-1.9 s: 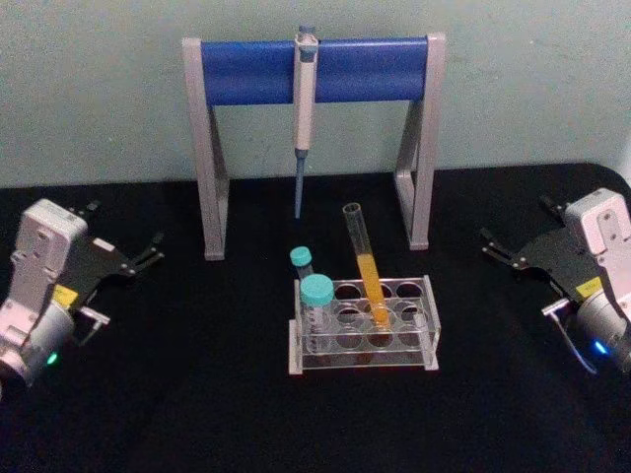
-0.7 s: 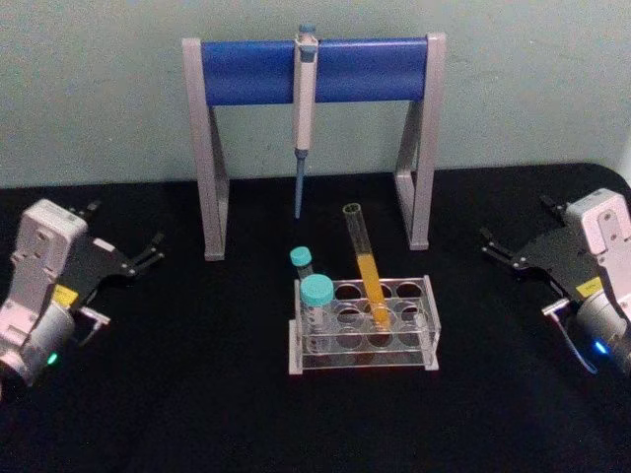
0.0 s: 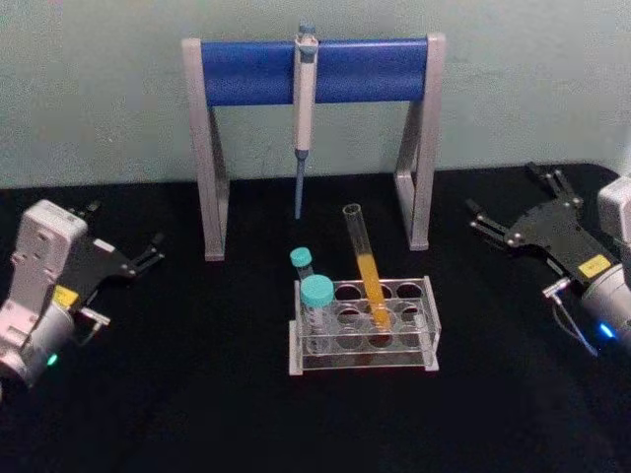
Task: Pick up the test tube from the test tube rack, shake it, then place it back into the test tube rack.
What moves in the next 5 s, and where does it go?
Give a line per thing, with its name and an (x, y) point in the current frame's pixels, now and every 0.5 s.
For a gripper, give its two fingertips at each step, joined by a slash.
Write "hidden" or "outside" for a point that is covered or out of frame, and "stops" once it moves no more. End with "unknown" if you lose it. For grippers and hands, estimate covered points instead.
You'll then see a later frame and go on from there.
glass test tube with orange liquid: (368, 270) (368, 270) (368, 270) (368, 270) (368, 270) (368, 270) (368, 270) (369, 268) (370, 264) (386, 221) (413, 164)
robot's right gripper: (471, 211)/(527, 175) (408, 258)/(451, 204) (363, 269)/(399, 216) (346, 270)/(382, 225) (345, 273)/(381, 229) (345, 273)/(381, 230) (352, 264)/(373, 237) (360, 256)/(369, 246) (361, 254)/(370, 245) (386, 193)/(395, 182) (415, 153)/(426, 142)

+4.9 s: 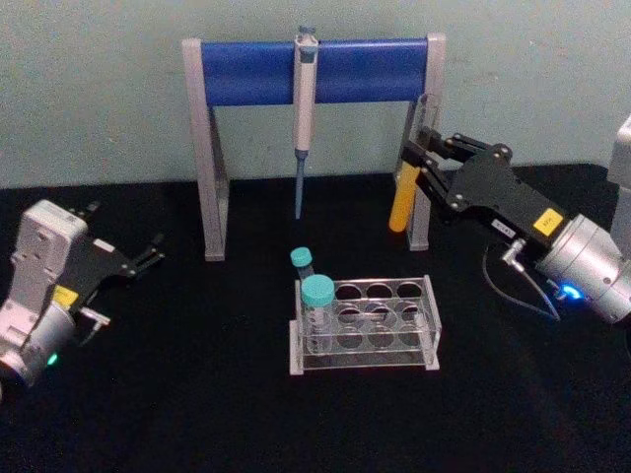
glass test tube with orange liquid: (413, 164) (413, 164) (428, 201) (441, 220) (432, 179) (409, 194) (443, 213) (439, 174) (416, 177) (419, 198) (420, 177)
robot's right gripper: (413, 154)/(424, 143) (413, 154)/(424, 143) (400, 194)/(407, 182) (445, 208)/(453, 194) (427, 153)/(438, 142) (405, 186)/(411, 175) (444, 212)/(450, 199) (440, 148)/(451, 137) (399, 169)/(406, 160) (438, 194)/(445, 181) (429, 160)/(439, 148)

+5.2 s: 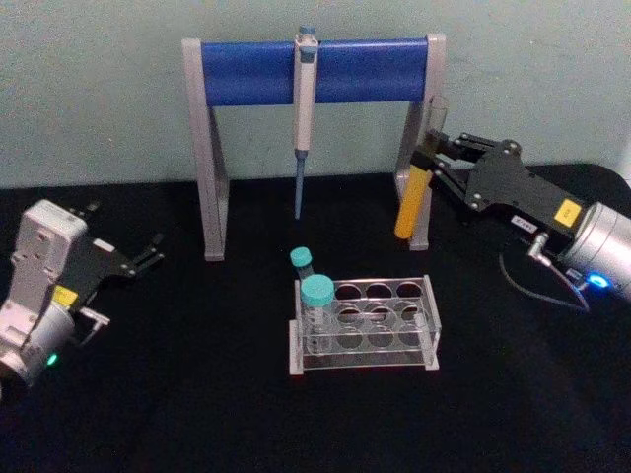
glass test tube with orange liquid: (421, 169) (407, 201) (399, 212) (389, 234) (384, 248) (380, 259) (378, 267) (377, 270) stops
robot's right gripper: (419, 158)/(428, 147) (407, 187)/(414, 175) (399, 198)/(407, 187) (386, 219)/(393, 208) (378, 240)/(385, 229) (374, 253)/(381, 243) (374, 257)/(380, 247) (373, 260)/(380, 250) (372, 261)/(379, 251) (370, 263)/(380, 248) (362, 273)/(386, 237)

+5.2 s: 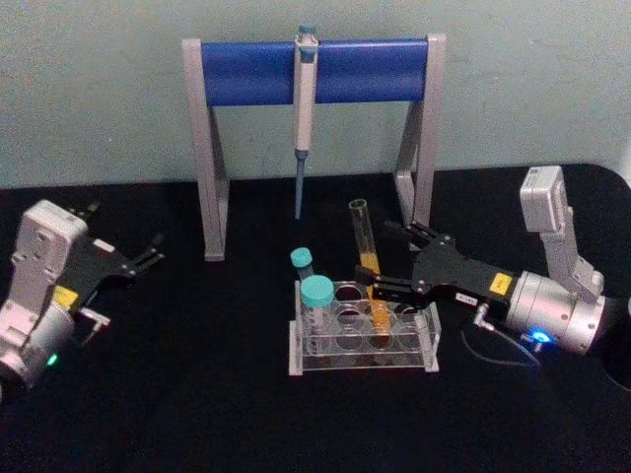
robot's right gripper: (361, 277)/(389, 234) (385, 223)/(422, 182) (452, 208)/(507, 181) (461, 250)/(516, 228) stops

